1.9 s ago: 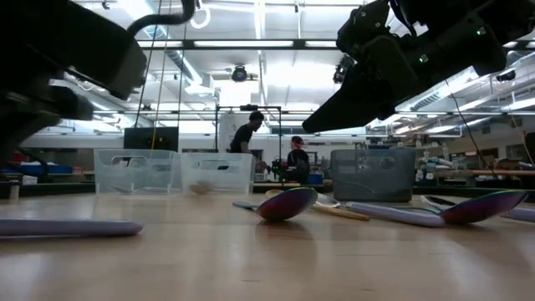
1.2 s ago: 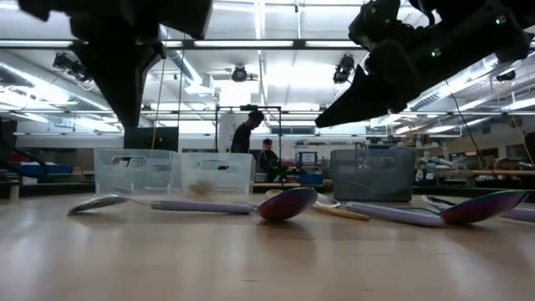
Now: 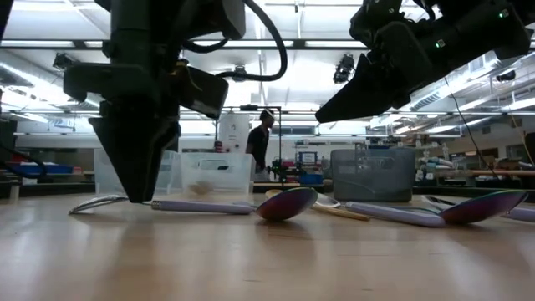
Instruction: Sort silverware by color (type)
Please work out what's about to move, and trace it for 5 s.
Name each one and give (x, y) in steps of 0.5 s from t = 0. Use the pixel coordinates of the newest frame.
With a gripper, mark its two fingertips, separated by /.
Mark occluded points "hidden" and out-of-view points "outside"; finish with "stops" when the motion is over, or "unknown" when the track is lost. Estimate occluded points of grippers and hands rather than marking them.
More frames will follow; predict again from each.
silver fork with lavender handle: (166, 206) (159, 205) (158, 202) (171, 166) (181, 112) (168, 112) (152, 144) (142, 181) (142, 189) stops
robot's left gripper: (144, 202)/(136, 204) (131, 219)/(122, 221) (132, 211)/(130, 211) (155, 174)/(154, 174) (163, 122)/(162, 122) (159, 114)/(160, 114) (146, 149)/(147, 149) (134, 162)/(138, 162) (165, 148)/(169, 146) (188, 128)/(194, 122) (183, 155)/(184, 150)
robot's right gripper: (318, 116)/(319, 119) (318, 116)/(319, 119) (320, 117)/(321, 120) (325, 122)/(325, 125) (322, 119)/(323, 121) (320, 117)/(321, 120) (319, 116)/(320, 118) (319, 115)/(320, 118) (319, 116)/(320, 119) (339, 140)/(340, 142) (399, 164)/(395, 164)

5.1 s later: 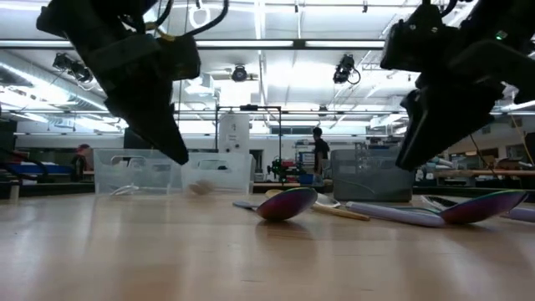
iridescent metal spoon: (279, 205) (279, 205) (279, 205) (280, 205) (281, 205) (274, 201) (270, 179) (271, 153) (293, 134) (297, 134) (302, 134)
robot's left gripper: (186, 161)/(186, 157) (236, 167)/(234, 167) (276, 184)/(269, 194) (289, 172)/(269, 188) (294, 203)/(278, 227) (286, 211)/(284, 212) (268, 173)/(267, 174) (273, 154)/(272, 155) (297, 136)/(296, 138) (306, 129)/(305, 131) (310, 121)/(303, 135)
robot's right gripper: (404, 166)/(398, 166) (361, 137)/(363, 136) (365, 145)/(367, 142) (363, 142)/(366, 139) (362, 142)/(365, 139) (361, 142)/(364, 139) (341, 92)/(342, 96) (305, 85)/(307, 103) (275, 99)/(278, 114) (273, 99)/(274, 103) (277, 106)/(277, 108)

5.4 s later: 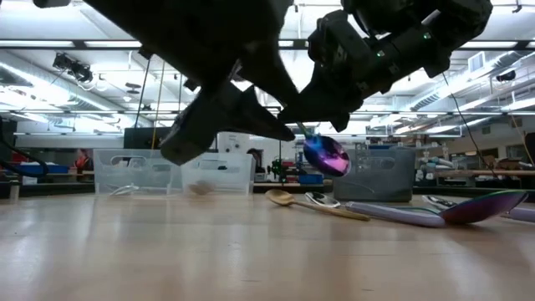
iridescent metal spoon: (306, 134) (323, 108) (346, 93) (353, 131) (359, 162) (368, 187) stops
robot's left gripper: (300, 106)/(292, 137) (251, 122)/(245, 136) (240, 127)/(234, 137) (220, 81)/(217, 78) (225, 59)/(223, 50) (226, 60)/(224, 51) (226, 62)/(223, 55) (232, 93)/(229, 87) (240, 128)/(237, 127) (257, 148)/(252, 148) (273, 168)/(265, 173)
robot's right gripper: (280, 118)/(280, 119) (302, 103)/(302, 103) (331, 89)/(331, 90) (341, 129)/(342, 129) (349, 163)/(349, 163) (355, 165)/(360, 165) (339, 130)/(346, 133) (333, 102)/(338, 107) (335, 119)/(341, 124) (353, 143)/(355, 147) (372, 155)/(372, 158)

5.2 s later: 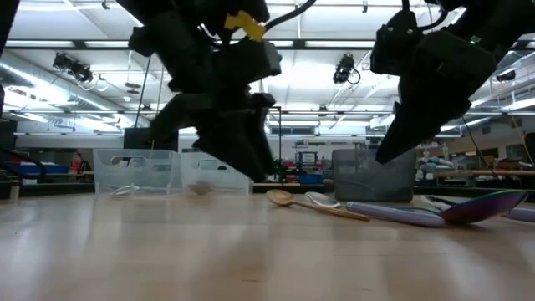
silver spoon with lavender handle: (378, 212) (378, 212) (378, 212) (381, 211) (375, 210) (362, 198) (349, 184) (336, 169) (331, 139) (313, 108) (306, 120)
wooden spoon: (313, 206) (313, 206) (313, 206) (311, 206) (280, 206) (273, 205) stops
iridescent metal spoon: (468, 208) (468, 208) (468, 208) (473, 208) (483, 211) stops
robot's left gripper: (274, 173)/(264, 180) (266, 174)/(256, 181) (233, 170)/(221, 175) (184, 158)/(170, 162) (180, 115)/(166, 115) (183, 114)/(169, 113) (197, 110)/(186, 111) (214, 97)/(203, 95) (195, 92)/(183, 89) (194, 71)/(186, 66) (203, 90)/(190, 95)
robot's right gripper: (379, 156)/(379, 161) (383, 164)/(385, 168) (368, 188)/(370, 186) (368, 213)/(370, 208) (379, 221)/(378, 218) (374, 207)/(373, 206) (358, 170)/(358, 168) (338, 168)/(338, 167) (336, 143)/(336, 142) (315, 110)/(316, 110) (295, 115)/(296, 117)

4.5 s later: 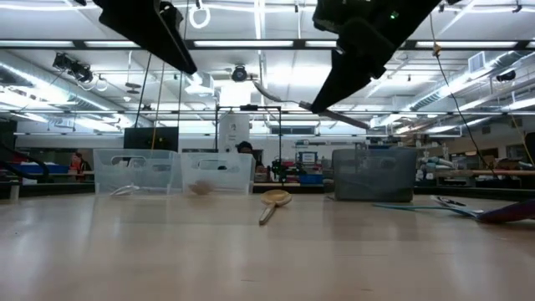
silver spoon with lavender handle: (313, 108) (306, 120) (301, 128) (298, 125) (293, 118) (289, 113) (286, 114) (259, 113) (217, 110) (193, 117) (168, 124)
robot's left gripper: (194, 71)/(186, 66) (203, 90)/(190, 95) (241, 82)/(229, 96) (262, 79)/(249, 106) (275, 91)/(262, 119) (276, 98)/(268, 114) (276, 108)/(275, 110) (249, 124)/(249, 126) (204, 116)/(203, 116) (181, 90)/(181, 90) (164, 111)/(164, 111)
robot's right gripper: (315, 110)/(316, 110) (295, 115)/(296, 117) (299, 126)/(300, 129) (294, 123)/(295, 126) (290, 118)/(292, 122) (285, 109)/(286, 114) (280, 101)/(283, 110) (288, 87)/(293, 108) (308, 93)/(312, 114) (313, 85)/(315, 107) (317, 90)/(317, 110)

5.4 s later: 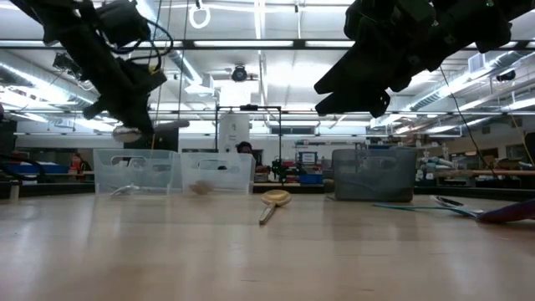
silver spoon with lavender handle: (149, 130) (136, 149) (139, 187) stops
wooden spoon: (273, 205) (273, 205) (273, 205) (273, 205) (273, 205) (273, 205) (273, 205) (273, 205) (273, 205) (260, 206) (247, 207)
robot's left gripper: (151, 134)/(153, 133) (137, 153)/(138, 153) (134, 155)/(143, 152) (179, 118)/(184, 113) (181, 118)/(185, 115) (204, 118)/(207, 115) (228, 145)/(235, 143) (235, 164)/(246, 160) (246, 160)/(267, 151) (262, 189)/(287, 188) (250, 220)/(264, 226)
robot's right gripper: (317, 89)/(317, 109) (316, 90)/(317, 110) (316, 90)/(317, 110) (332, 118)/(332, 132) (366, 151)/(368, 156) (403, 176)/(405, 178) (398, 173)/(402, 172) (376, 156)/(382, 156) (374, 154)/(381, 155) (370, 150)/(376, 151) (368, 148)/(374, 149)

